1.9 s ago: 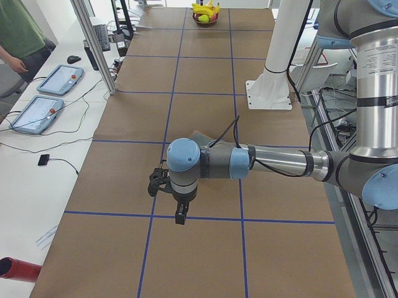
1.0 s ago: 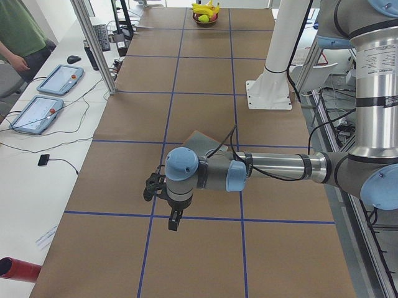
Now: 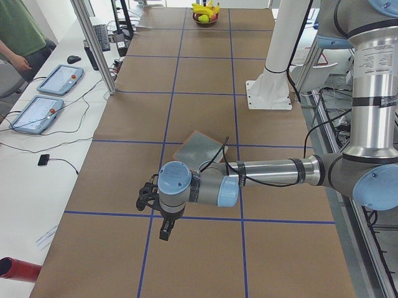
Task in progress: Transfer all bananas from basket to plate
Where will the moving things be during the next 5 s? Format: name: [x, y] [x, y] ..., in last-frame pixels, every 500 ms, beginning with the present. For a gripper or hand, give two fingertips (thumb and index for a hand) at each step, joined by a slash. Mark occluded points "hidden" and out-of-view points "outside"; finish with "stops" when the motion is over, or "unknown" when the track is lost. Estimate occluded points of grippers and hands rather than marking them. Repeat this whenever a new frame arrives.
yellow banana: [203, 11] [203, 11] [203, 11] [203, 11] [203, 11] [203, 11] [203, 11] [202, 11] [201, 11] [196, 13] [185, 19]
person's hand: [29, 65]/[31, 69] [29, 65]/[31, 69] [30, 66]/[32, 70] [32, 67]/[34, 71] [34, 66]/[36, 71] [39, 64]/[39, 69] [43, 61]/[42, 66] [48, 55]/[47, 61] [54, 49]/[52, 55] [60, 40]/[58, 47] [67, 28]/[64, 34]
robot's left gripper: [167, 234]/[175, 211] [166, 233]/[175, 210] [165, 233]/[174, 210] [163, 230]/[173, 207] [162, 227]/[172, 204] [162, 224]/[172, 202] [162, 222]/[172, 200] stops
robot's right gripper: [206, 8]/[206, 3] [207, 8]/[207, 3] [208, 10]/[211, 5] [209, 13]/[214, 8] [210, 14]/[215, 10] [210, 15]/[215, 11] [210, 16]/[215, 11] [209, 16]/[214, 12] [208, 15]/[211, 13] [206, 10]/[208, 8] [196, 9]/[198, 8]

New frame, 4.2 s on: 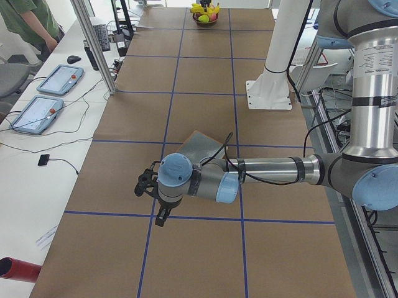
yellow banana: [201, 11] [191, 16] [180, 21] [178, 28] [184, 37] [192, 40] [198, 41] [197, 41] [197, 49] [197, 51] [198, 53]
person's hand: [57, 46]/[55, 53] [63, 34]/[61, 41] [70, 22]/[67, 29] outside outside outside [98, 6]/[97, 11] outside outside outside outside
robot's left gripper: [162, 220]/[173, 198] [163, 220]/[173, 198] [159, 213]/[166, 191] [153, 179]/[155, 159] [152, 140]/[148, 123] [167, 103]/[163, 85] [173, 72]/[168, 54] [183, 60]/[178, 43] [183, 59]/[177, 43] [182, 60]/[176, 45] [187, 61]/[182, 46]
robot's right gripper: [207, 13]/[210, 12] [203, 7]/[205, 6] [187, 17]/[189, 15] [183, 37]/[186, 36] [191, 40]/[194, 39] [201, 43]/[202, 42] [204, 42]/[204, 44] [201, 44]/[202, 46] [202, 53]/[203, 53] [204, 55]/[205, 55] [204, 55]/[206, 55]

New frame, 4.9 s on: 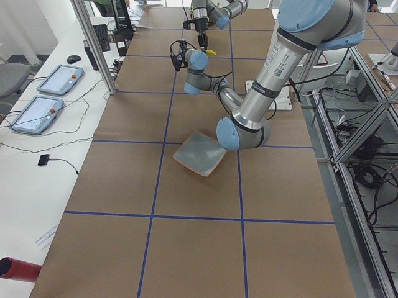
yellow banana: [198, 53] [199, 53] [199, 53] [199, 53] [199, 52] [200, 50] [197, 54] [193, 61] [190, 74] [190, 100] [191, 123]
robot's left gripper: [186, 60]/[181, 45] [189, 59]/[184, 45] [190, 60]/[186, 46] [191, 60]/[187, 47] [190, 57]/[188, 50] [191, 56]/[189, 50] [191, 59]/[189, 52] [189, 68]/[187, 62] [177, 79]/[176, 72] [177, 109]/[177, 102] [182, 127]/[182, 121]
robot's right gripper: [204, 55]/[206, 55] [204, 56]/[206, 56] [205, 56]/[206, 56] [205, 56]/[206, 56] [205, 56]/[206, 56] [204, 55]/[207, 55] [202, 51]/[205, 51] [195, 39]/[199, 40] [187, 27]/[191, 29] [180, 25]/[182, 22] [183, 23]/[183, 17]

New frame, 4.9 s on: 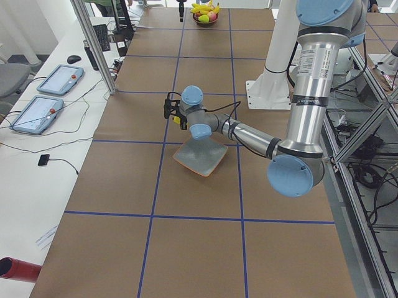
yellow banana: [190, 121] [193, 134] [195, 146] [196, 149] stops
robot's left gripper: [182, 126]/[182, 119] [184, 141]/[185, 134] [186, 148]/[187, 142] [184, 152]/[185, 144] [183, 151]/[184, 136] [170, 142]/[172, 126] [168, 138]/[169, 122] stops
robot's right gripper: [183, 23]/[183, 18] [183, 20]/[184, 14] [184, 19]/[185, 14] [184, 19]/[185, 13] [186, 16]/[185, 10] [192, 7]/[191, 1] [195, 5]/outside [198, 10]/[196, 3] [201, 11]/[199, 5] [199, 13]/[197, 6] [199, 14]/[197, 8]

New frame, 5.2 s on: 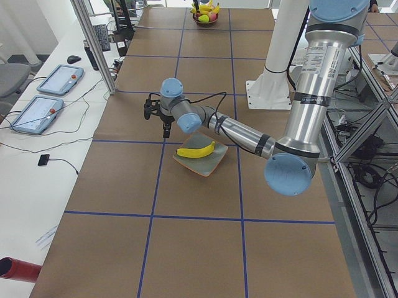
yellow banana: [201, 9] [200, 8] [199, 8] [197, 7] [195, 5] [189, 10] [177, 26] [175, 40] [183, 50] [189, 56] [192, 58]
robot's left gripper: [166, 136]/[167, 120] [165, 135]/[167, 119] [165, 134]/[167, 119] [165, 134]/[167, 118] [165, 134]/[167, 119] [165, 135]/[167, 119] [161, 121]/[163, 105] [166, 96]/[168, 81] [174, 82]/[178, 67] [183, 72]/[187, 57] [191, 70]/[195, 55]
robot's right gripper: [199, 14]/[197, 8] [200, 14]/[198, 9] [199, 14]/[197, 10] [195, 10]/[194, 7] outside [177, 2]/[176, 0] [171, 23]/[172, 22] [171, 42]/[173, 42] [181, 52]/[182, 52] [187, 59]/[186, 58] [189, 60]/[188, 59]

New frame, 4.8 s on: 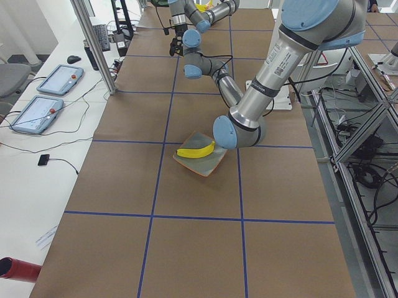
yellow banana: [192, 58] [193, 59] [195, 59] [196, 60] [196, 60] [197, 60] [197, 62] [197, 65] [196, 67] [193, 72] [191, 77]
robot's left gripper: [187, 69]/[191, 55] [196, 71]/[200, 57] [199, 72]/[202, 58] [199, 71]/[202, 58] [199, 70]/[202, 57] [200, 68]/[202, 59] [201, 68]/[202, 61] [201, 68]/[202, 62] [201, 69]/[202, 63] [199, 73]/[200, 68] [196, 82]/[197, 76]
robot's right gripper: [188, 60]/[188, 59] [189, 59]/[189, 59] [190, 60]/[189, 59] [190, 60]/[190, 59] [191, 60]/[190, 60] [191, 60]/[191, 60] [193, 60]/[192, 60] [193, 58]/[193, 57] [193, 56]/[192, 55] [186, 44]/[186, 44] [179, 38]/[181, 38]

